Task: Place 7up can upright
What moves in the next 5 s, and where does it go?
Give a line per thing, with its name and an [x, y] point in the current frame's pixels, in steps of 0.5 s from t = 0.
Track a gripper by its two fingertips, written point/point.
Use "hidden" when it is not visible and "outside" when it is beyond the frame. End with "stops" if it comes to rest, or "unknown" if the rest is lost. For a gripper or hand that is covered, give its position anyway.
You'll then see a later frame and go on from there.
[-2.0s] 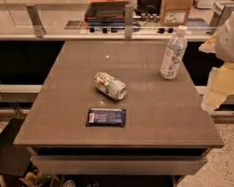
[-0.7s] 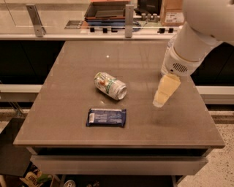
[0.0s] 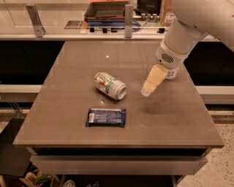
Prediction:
white and green 7up can: [110, 86] [110, 86] [110, 86] [110, 86] [110, 86] [110, 86] [110, 86] [110, 86] [110, 86] [117, 82] [120, 79]
white gripper with yellow fingers: [145, 95]/[160, 57] [143, 95]/[160, 58] [137, 96]/[161, 61] [125, 97]/[156, 67] [109, 98]/[144, 69] [95, 98]/[132, 69] [88, 96]/[124, 67] [89, 97]/[124, 69] [97, 96]/[126, 75] [111, 89]/[125, 75] [114, 86]/[125, 72]

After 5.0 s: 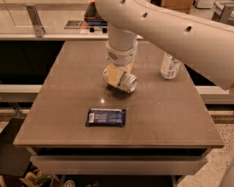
white and green 7up can: [120, 79] [118, 73] [117, 67] [116, 68] [117, 67] [118, 69] [120, 77] [120, 82] [120, 84] [120, 85] [118, 82]
white gripper with yellow fingers: [114, 86]/[125, 72] [114, 78]/[122, 66] [113, 71]/[118, 60] [114, 72]/[117, 61] [116, 73]/[119, 60] [117, 77]/[121, 62] [116, 84]/[122, 70] [114, 87]/[122, 75] [114, 89]/[122, 77] [114, 90]/[122, 78] [112, 87]/[120, 75]

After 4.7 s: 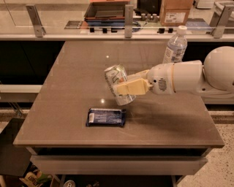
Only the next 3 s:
white and green 7up can: [120, 85] [117, 81] [115, 78] [114, 76] [114, 77] [116, 79] [117, 81]
white gripper with yellow fingers: [114, 90]/[122, 78] [112, 86]/[120, 74] [110, 84]/[118, 71] [109, 83]/[117, 69] [110, 84]/[118, 70] [112, 87]/[120, 73] [113, 89]/[121, 76]

